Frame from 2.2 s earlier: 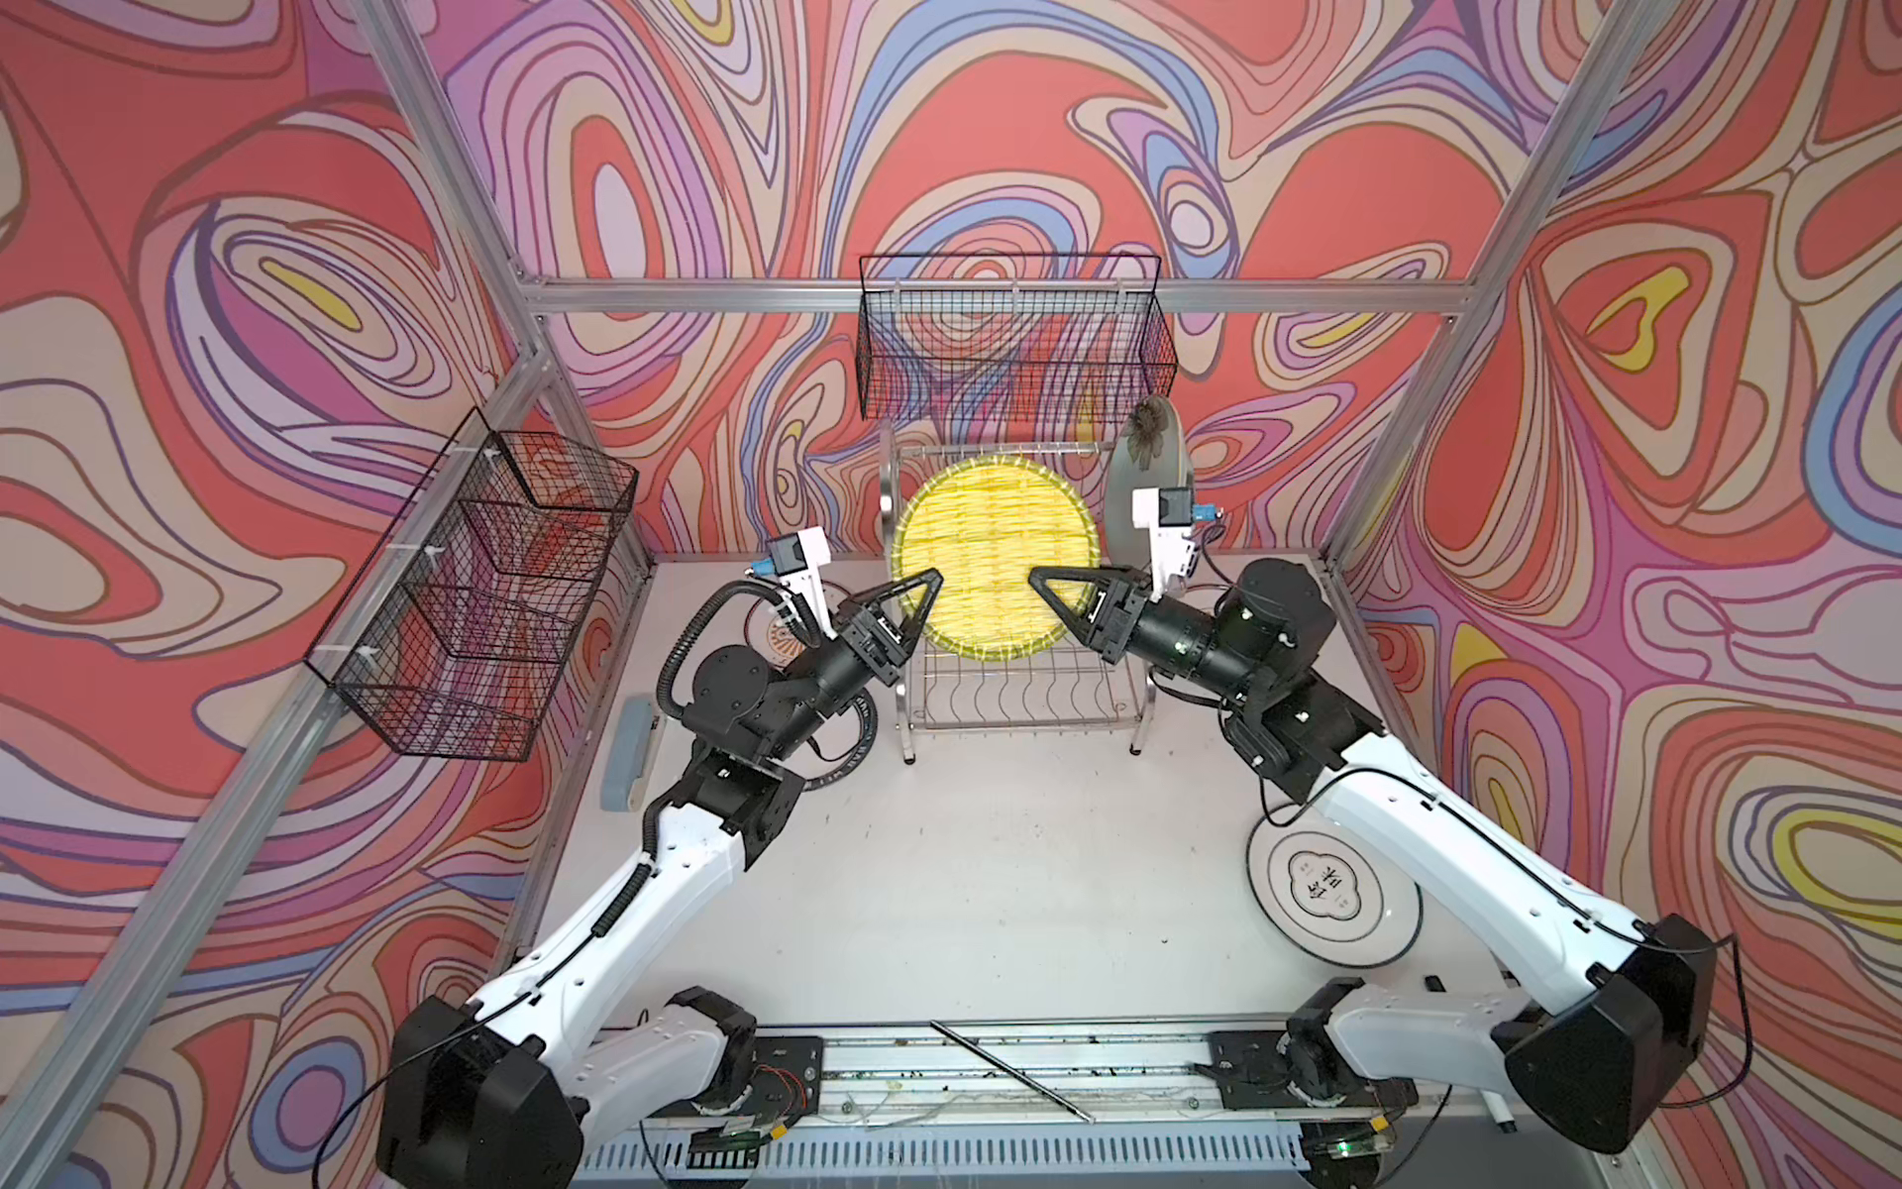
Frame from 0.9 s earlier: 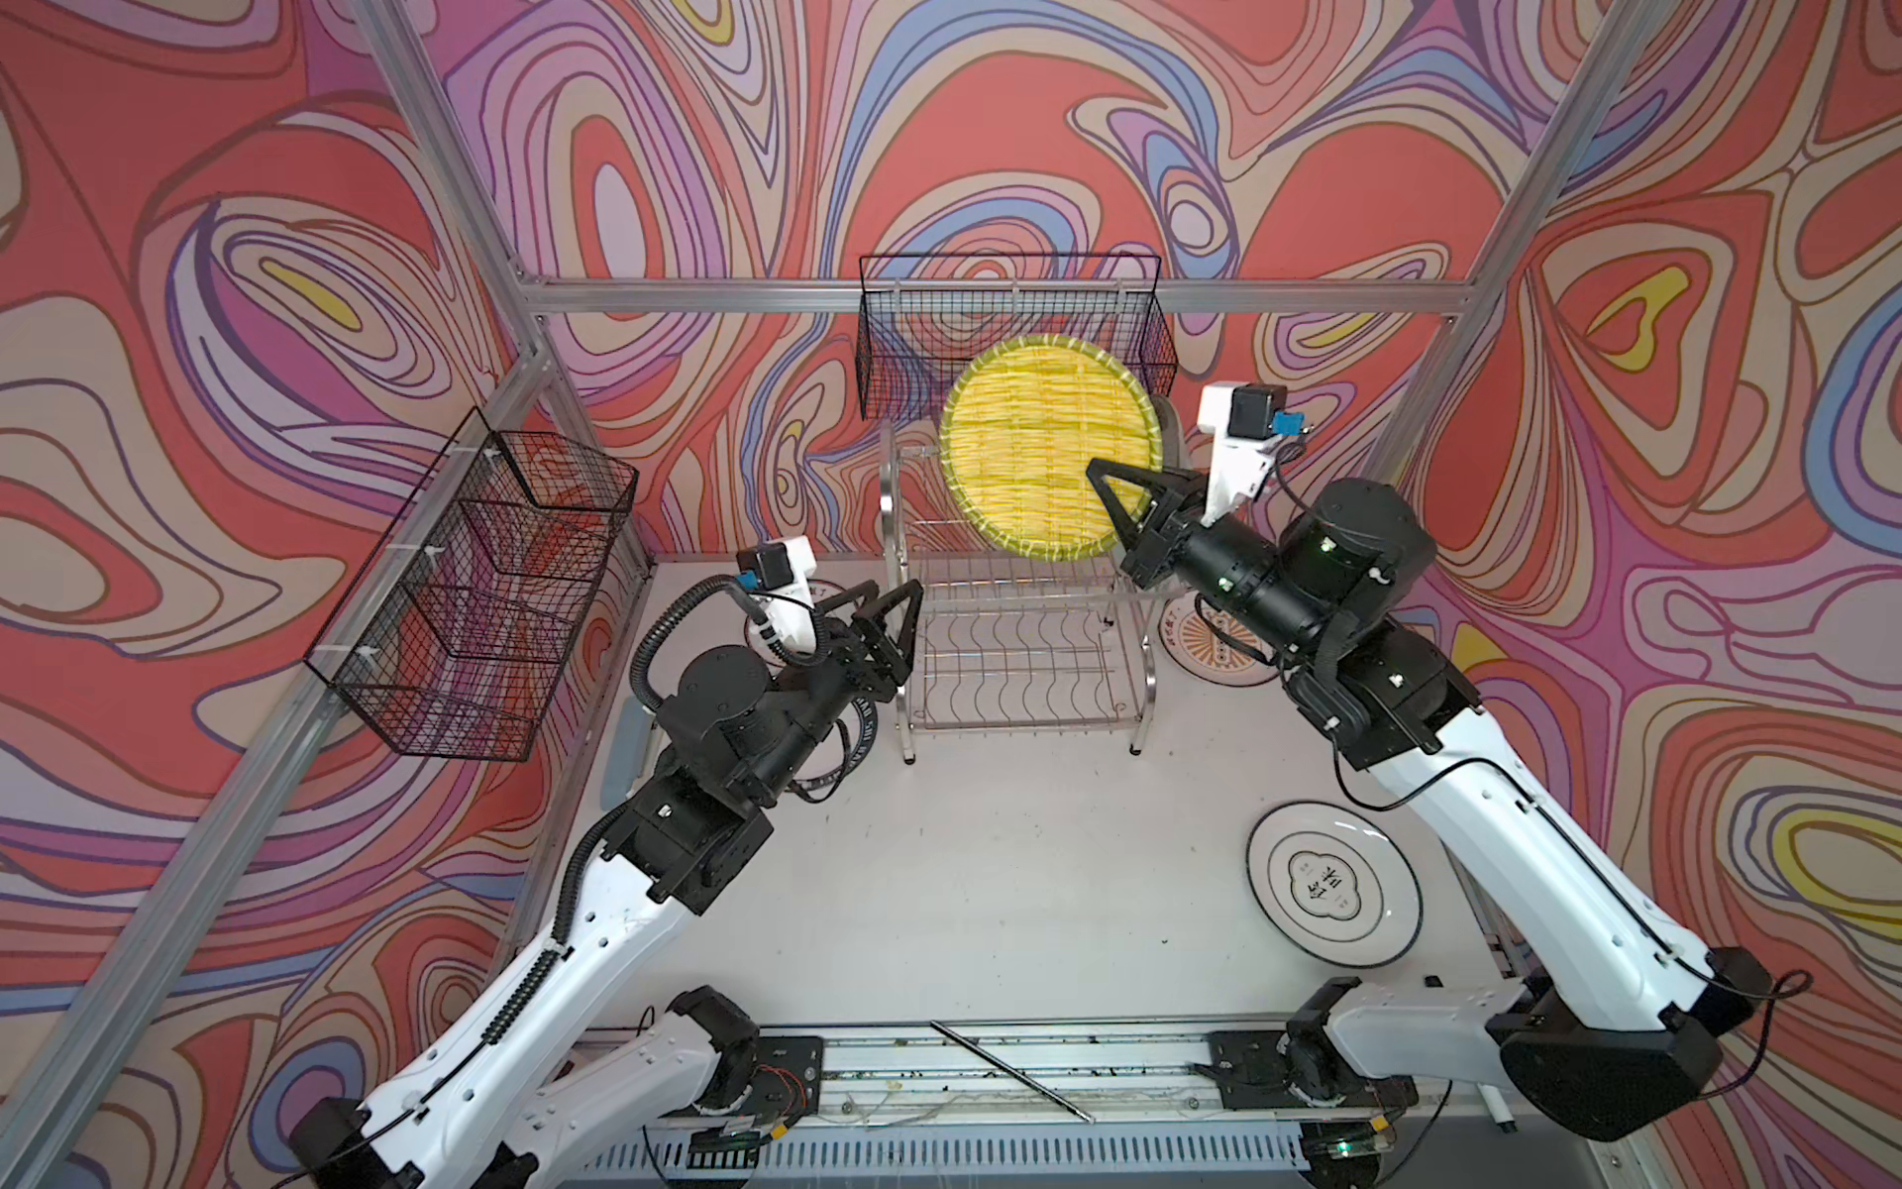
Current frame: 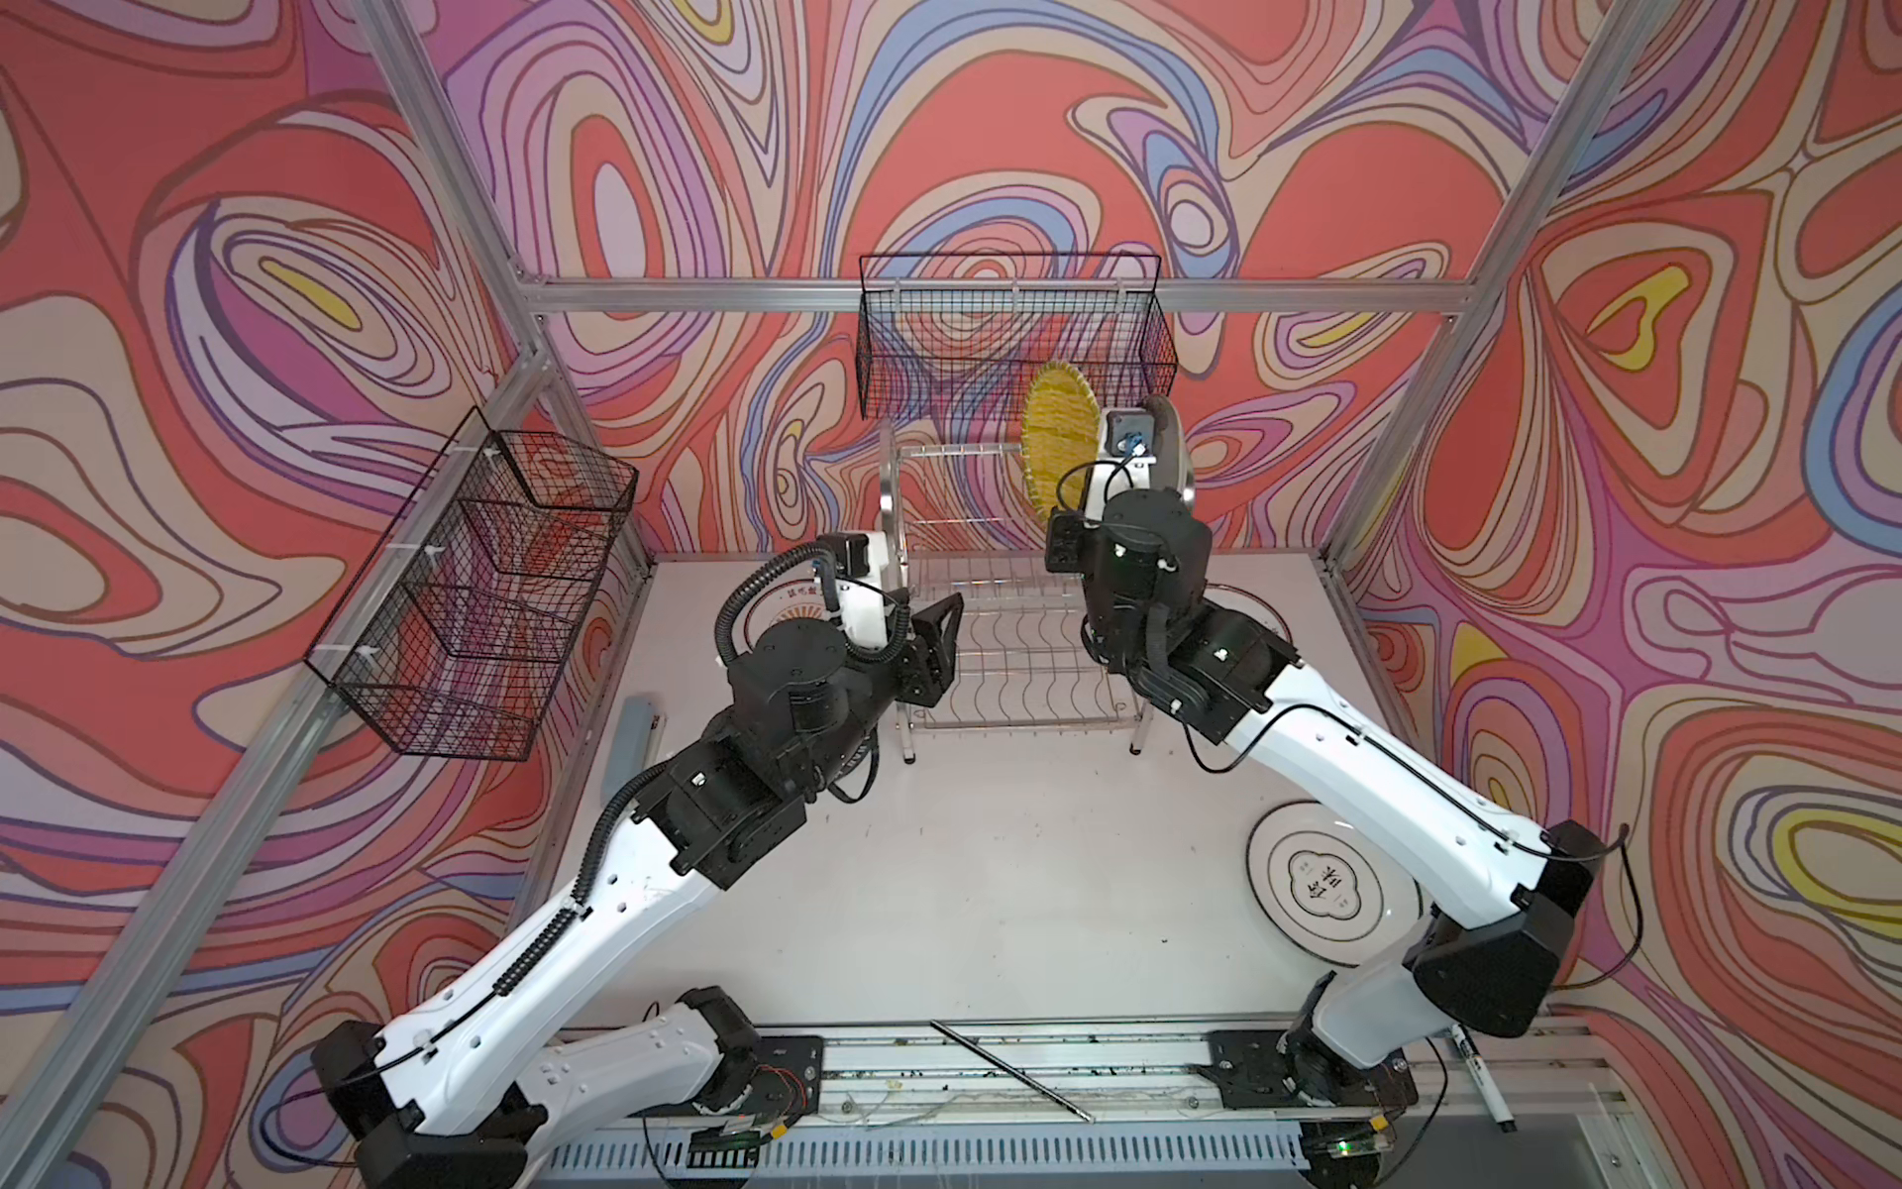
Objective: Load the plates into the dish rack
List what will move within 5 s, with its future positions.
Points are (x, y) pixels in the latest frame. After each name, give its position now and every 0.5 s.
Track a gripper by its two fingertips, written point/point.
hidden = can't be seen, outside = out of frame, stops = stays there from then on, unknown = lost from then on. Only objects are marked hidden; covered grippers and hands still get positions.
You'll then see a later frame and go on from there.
yellow woven plate: (1061, 449) (1079, 458) (1088, 464) (1100, 472) (1112, 480) (1119, 486) (1125, 492) (1126, 493) hidden hidden (1126, 493)
robot's left gripper: (912, 593)/(962, 600) (917, 590)/(967, 598) (919, 590)/(969, 598) (918, 589)/(968, 597) (918, 589)/(968, 597) (918, 590)/(968, 598) (917, 589)/(967, 597) (915, 589)/(967, 597) (918, 589)/(971, 597) (920, 589)/(974, 598) (944, 595)/(998, 611)
robot's right gripper: (1093, 473)/(1093, 473) (1107, 480)/(1108, 480) (1110, 486)/(1110, 486) (1123, 491)/(1124, 491) (1135, 499)/(1135, 499) (1128, 509)/(1129, 509) (1114, 509)/(1137, 511) (1099, 496)/(1140, 498) (1105, 464)/(1152, 465) (1129, 443)/(1183, 443) (1220, 444)/(1277, 450)

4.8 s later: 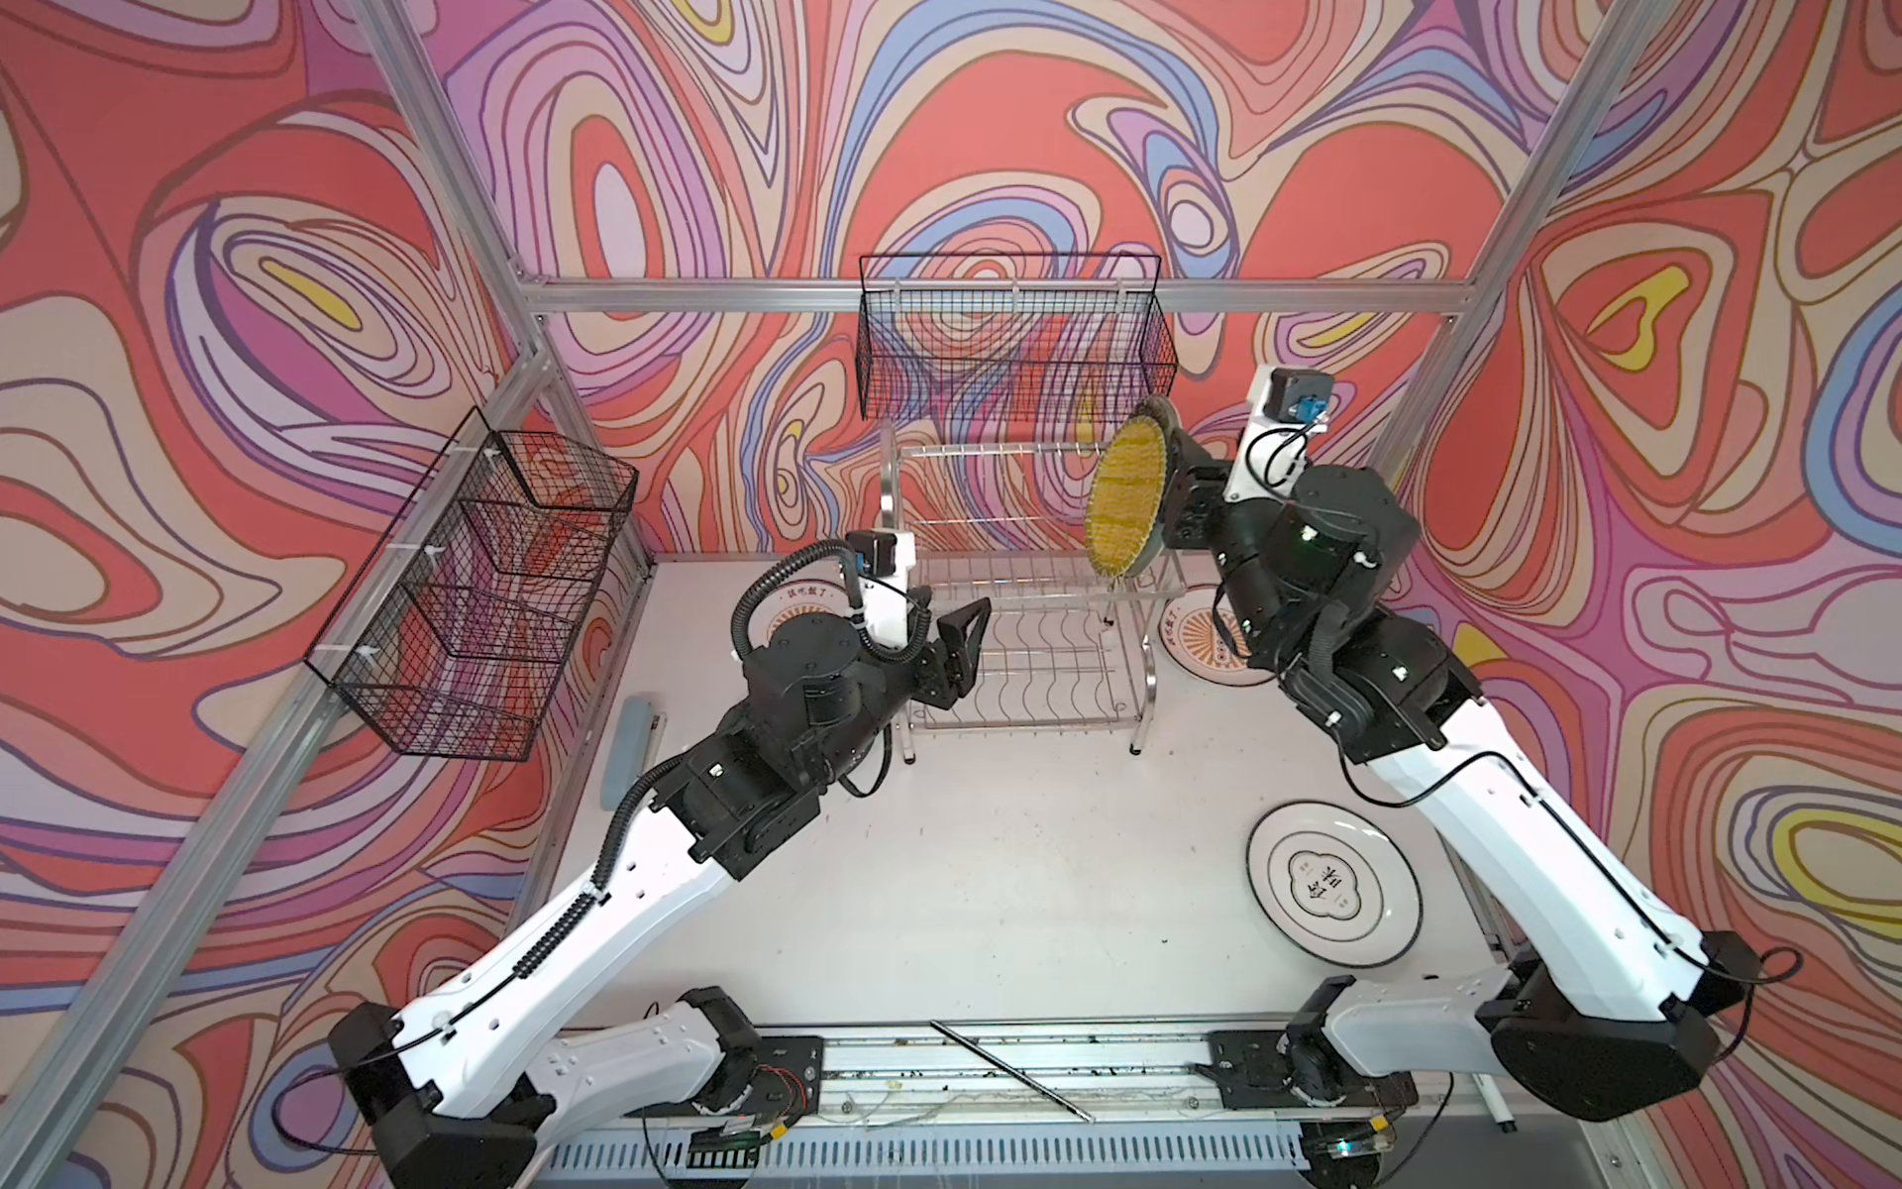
robot's left gripper: (934, 591)/(989, 604) (954, 618)/(1007, 634) (949, 714)/(996, 723) stops
robot's right gripper: (1178, 434)/(1237, 436) (1234, 486)/(1287, 494) (1210, 627)/(1254, 638) (1200, 692)/(1239, 708) (1245, 697)/(1275, 721) (1276, 681)/(1299, 708) (1259, 664)/(1275, 687) (1261, 655)/(1271, 670) (1262, 660)/(1263, 662) (1265, 658)/(1265, 658) (1294, 681)/(1294, 681)

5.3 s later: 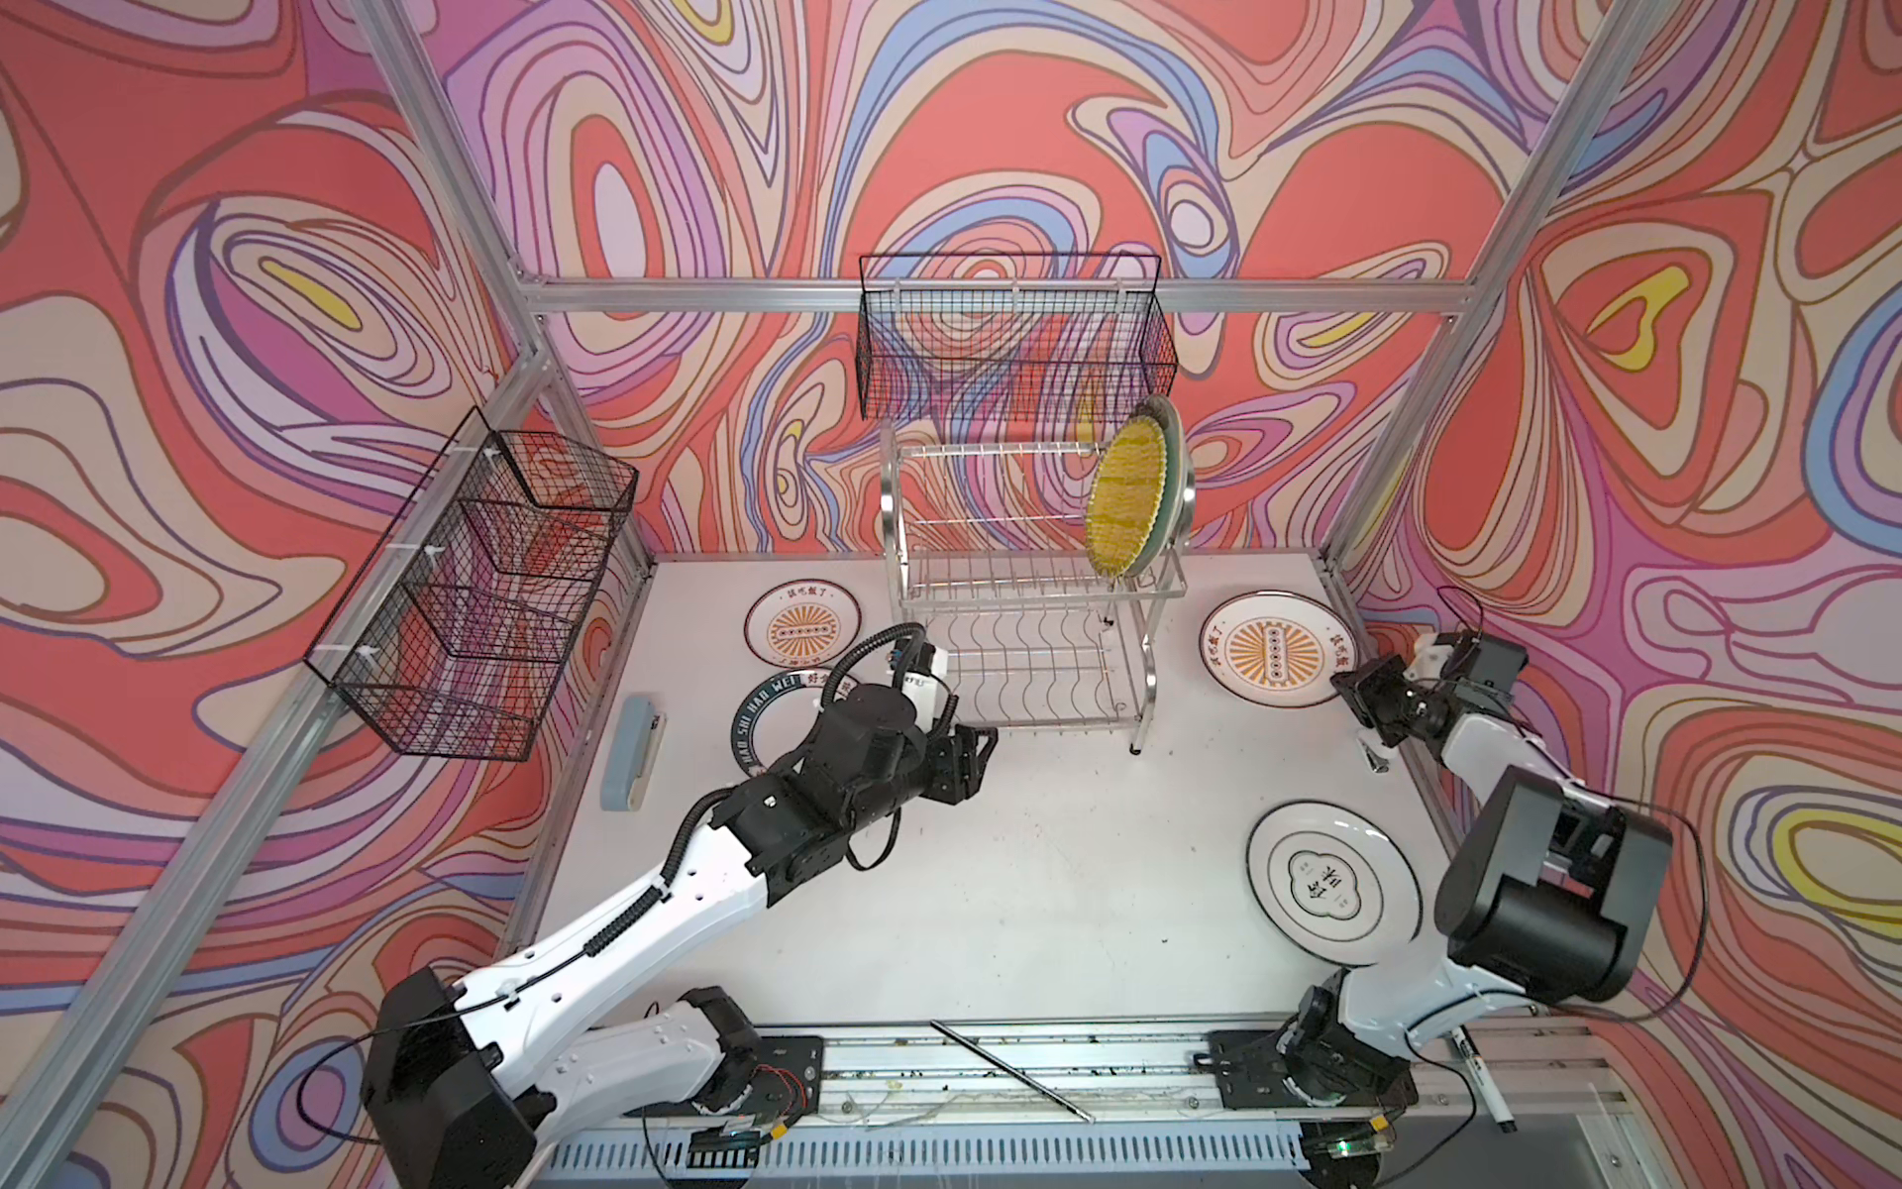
white plate with orange sunburst: (1278, 648) (1268, 663) (1252, 685) (1239, 702) (1185, 734) (1107, 764) (1055, 777) (1039, 776) (1023, 772) stops
robot's left gripper: (951, 726)/(996, 735) (952, 725)/(997, 735) (955, 726)/(1000, 736) (959, 730)/(1005, 740) (940, 732)/(982, 736) (964, 766)/(998, 766) (972, 768)/(1003, 765) (941, 776)/(977, 771) (952, 779)/(976, 776) stops
robot's right gripper: (1334, 679)/(1334, 679) (1331, 698)/(1331, 698) (1315, 721)/(1315, 721) (1306, 733)/(1306, 733) (1266, 755)/(1266, 755) (1181, 771)/(1181, 771) (1117, 773)/(1117, 773) (1113, 770)/(1113, 770) (1097, 763)/(1097, 763) (1083, 760)/(1085, 761) (1057, 775)/(1062, 777)

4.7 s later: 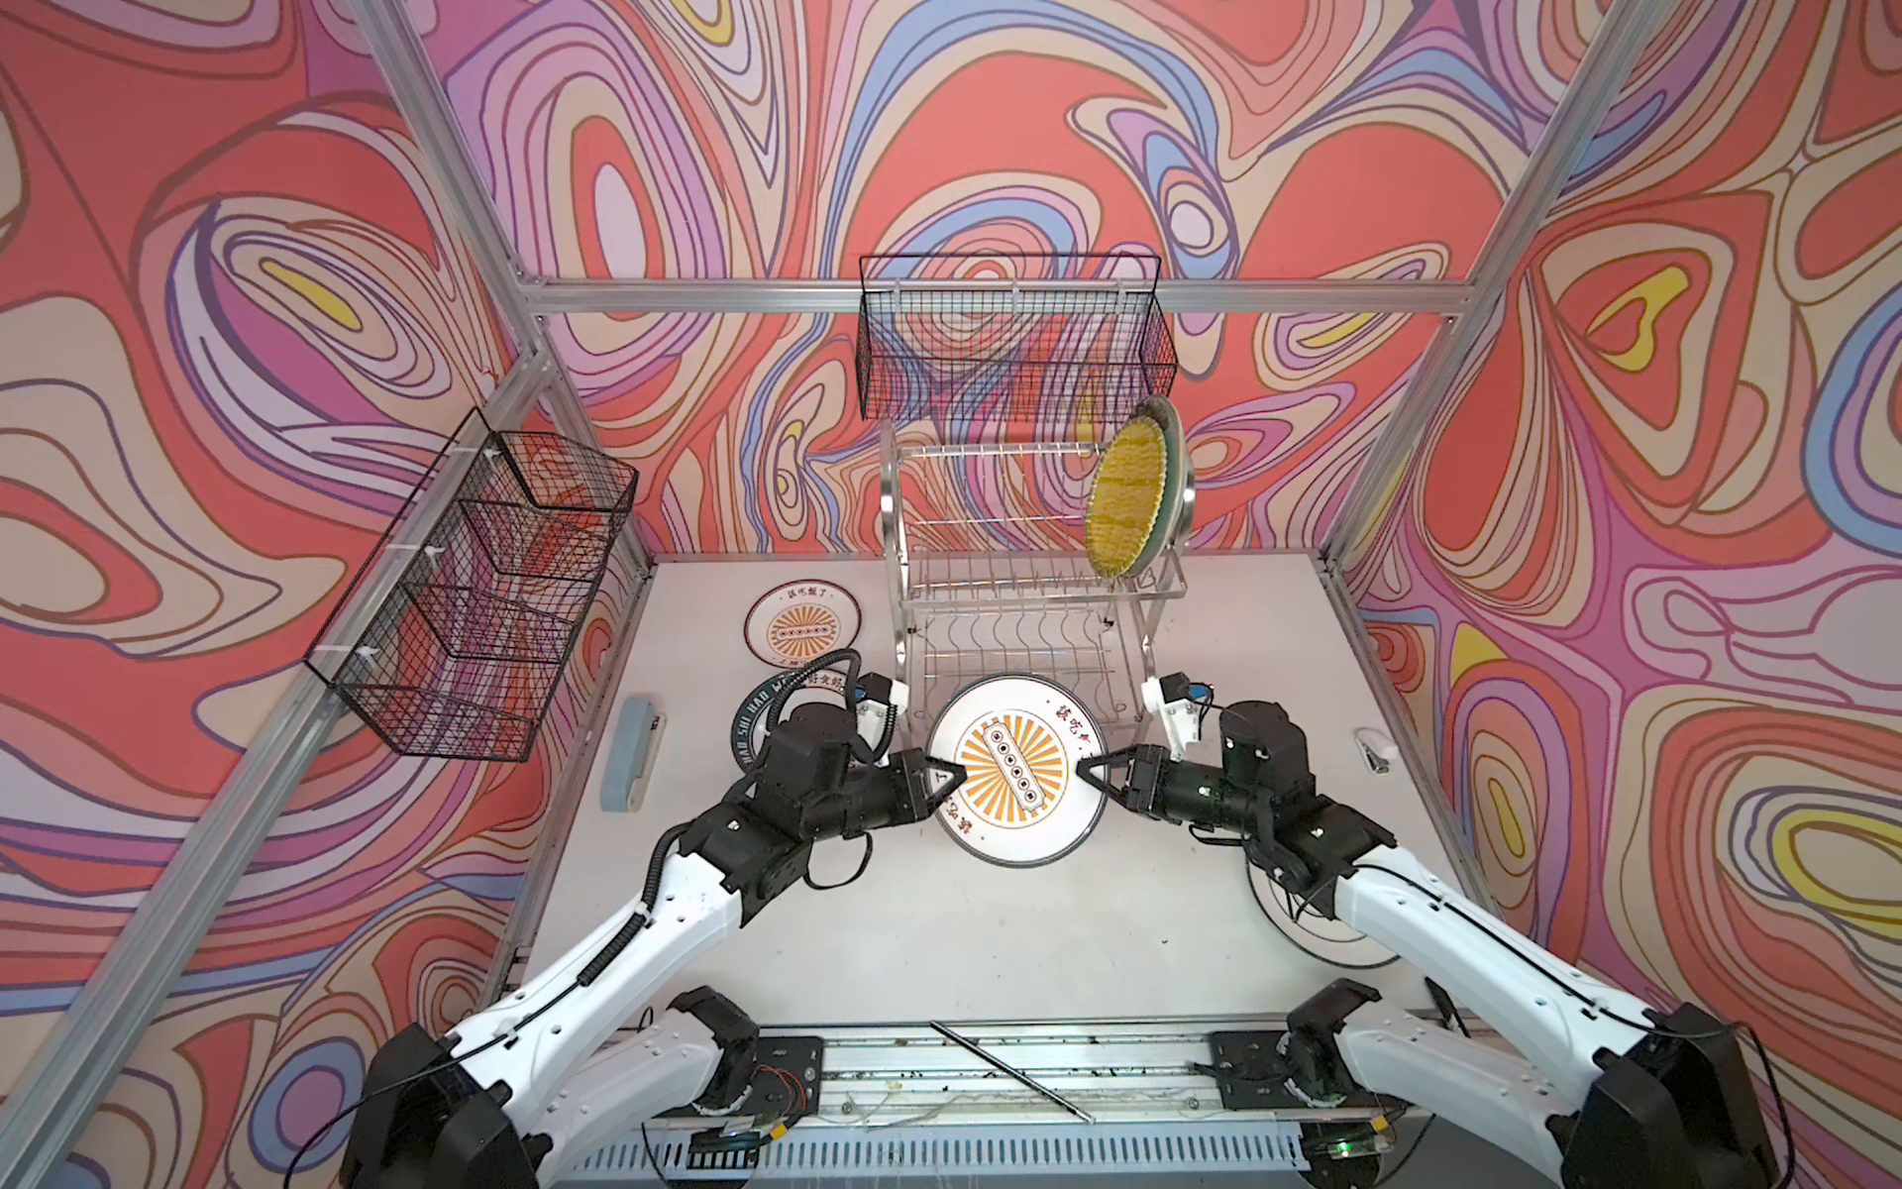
white plate with orange sunburst: (1013, 770) (1023, 762) (1032, 748) (1040, 734) (1049, 645) (1040, 520) (1063, 436) (1073, 419) (1071, 433) (1069, 447) (1067, 461)
robot's left gripper: (960, 775)/(963, 774) (953, 770)/(956, 769) (938, 775)/(964, 773) (888, 751)/(924, 755) (883, 748)/(920, 755) (888, 735)/(925, 743) (892, 722)/(929, 731) stops
robot's right gripper: (1077, 768)/(1082, 770) (1056, 760)/(1056, 760) (1063, 760)/(1063, 760) (1099, 723)/(1099, 723) (1116, 647)/(1116, 647) (1102, 517)/(1103, 517) (1123, 434)/(1125, 434) (1120, 424)/(1121, 424) (1116, 423)/(1117, 423) (1103, 451)/(1104, 451) (1103, 478)/(1104, 478)

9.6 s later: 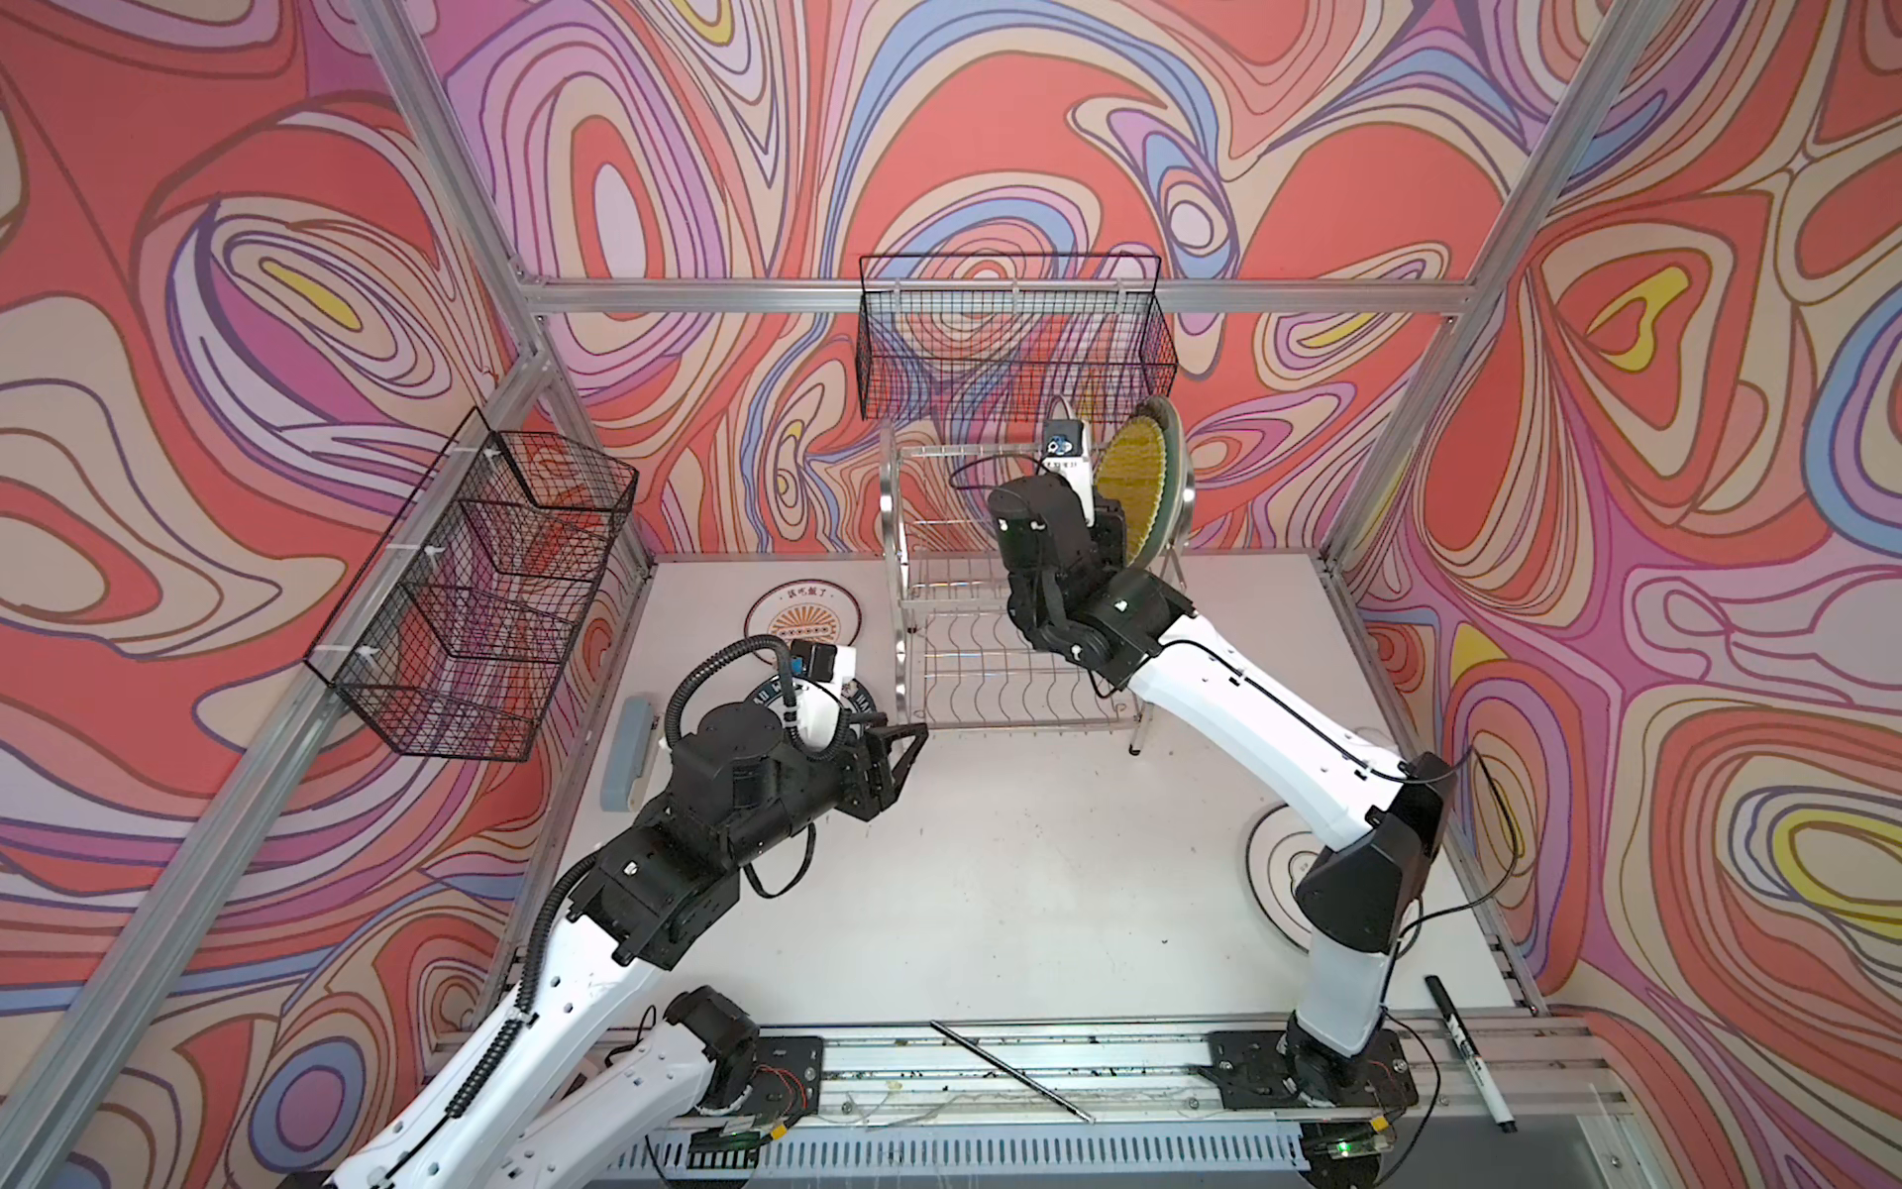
robot's left gripper: (887, 718)/(925, 730) (888, 718)/(927, 730) (891, 719)/(929, 730) (892, 719)/(932, 730) (895, 718)/(935, 729) (871, 665)/(918, 668) (801, 682)/(855, 673) (761, 744)/(805, 720) (770, 767)/(804, 737) (763, 781)/(793, 748) (770, 784)/(797, 751)
robot's right gripper: (1087, 492)/(1093, 492) (1074, 490)/(1100, 490) (1060, 479)/(1105, 477) (1052, 459)/(1112, 456) (1052, 447)/(1119, 443) (1097, 479)/(1165, 470) (1097, 649)/(1147, 632) (1068, 764)/(1105, 758) (1052, 769)/(1086, 770) (1038, 777)/(1071, 780) (1035, 777)/(1068, 780)

